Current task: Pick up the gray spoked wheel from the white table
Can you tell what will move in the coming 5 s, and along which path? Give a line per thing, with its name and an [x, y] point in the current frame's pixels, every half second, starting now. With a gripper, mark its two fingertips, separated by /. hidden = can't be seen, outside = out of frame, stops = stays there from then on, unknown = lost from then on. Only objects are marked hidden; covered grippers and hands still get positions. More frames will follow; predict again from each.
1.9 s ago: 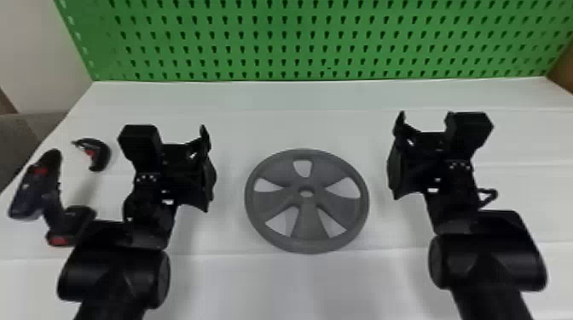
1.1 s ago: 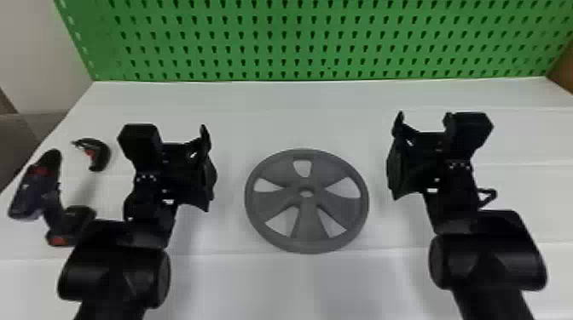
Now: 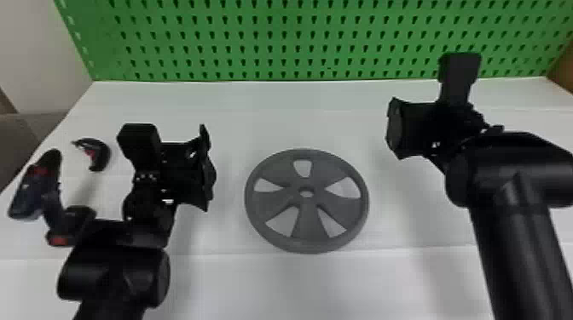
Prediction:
robot's left gripper: [158, 128]/[206, 128] [160, 126]/[209, 128] [164, 125]/[212, 127] [168, 124]/[216, 127] [171, 124]/[219, 127] [172, 124]/[220, 127] stops
robot's right gripper: [395, 104]/[435, 105] [392, 111]/[432, 110] [392, 130]/[431, 129] [387, 153]/[423, 152] [383, 166]/[419, 164] [383, 176]/[419, 174] [383, 187]/[419, 185] [379, 185]/[414, 183] [361, 186]/[395, 182] [348, 189]/[381, 183] [349, 190]/[382, 183]

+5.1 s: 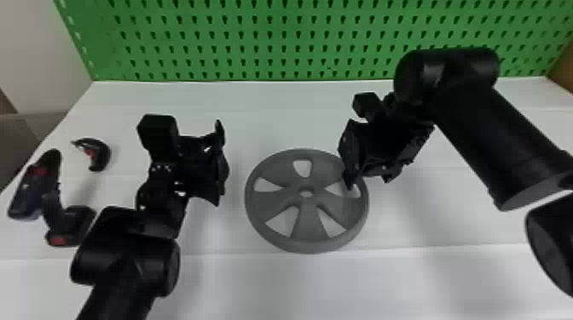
robot's right gripper: [348, 188]/[381, 181] [345, 171]/[378, 161] [333, 172]/[367, 164] [329, 177]/[363, 169] [330, 168]/[364, 157] [343, 177]/[378, 170] [353, 181]/[387, 176] [355, 183]/[386, 177] [351, 189]/[381, 183] [349, 193]/[379, 186] [348, 193]/[377, 186]

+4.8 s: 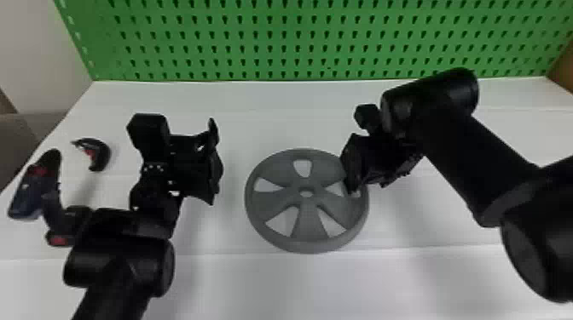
gray spoked wheel: [306, 200] [306, 200] [306, 200] [310, 207] [312, 211] [310, 208] [311, 189] [319, 151] [325, 115] [327, 95] [335, 84]
robot's left gripper: [167, 120]/[215, 122] [168, 119]/[216, 122] [168, 119]/[216, 121] [168, 118]/[216, 121] [167, 118]/[215, 120] [167, 118]/[215, 121] [165, 121]/[213, 124] [162, 121]/[210, 124] [157, 122]/[206, 123] [152, 121]/[201, 123] [150, 119]/[200, 121]
robot's right gripper: [348, 193]/[378, 186] [351, 193]/[372, 188] [351, 193]/[372, 187] [357, 194]/[367, 191] [361, 194]/[365, 193] [360, 193]/[364, 192] [362, 177]/[366, 176] [373, 144]/[377, 144] [379, 114]/[383, 114] [382, 94]/[386, 94] [394, 85]/[398, 85]

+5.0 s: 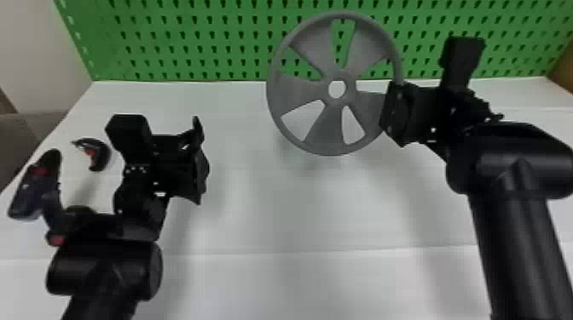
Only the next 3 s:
gray spoked wheel: [335, 84] [332, 83] [330, 89] [328, 96] [326, 102] [324, 104] [323, 106]
robot's right gripper: [394, 85]/[398, 85] [397, 84]/[402, 84] [393, 95]/[399, 95] [396, 99]/[402, 99] [395, 102]/[401, 102] [391, 106]/[397, 106] [391, 105]/[396, 105]

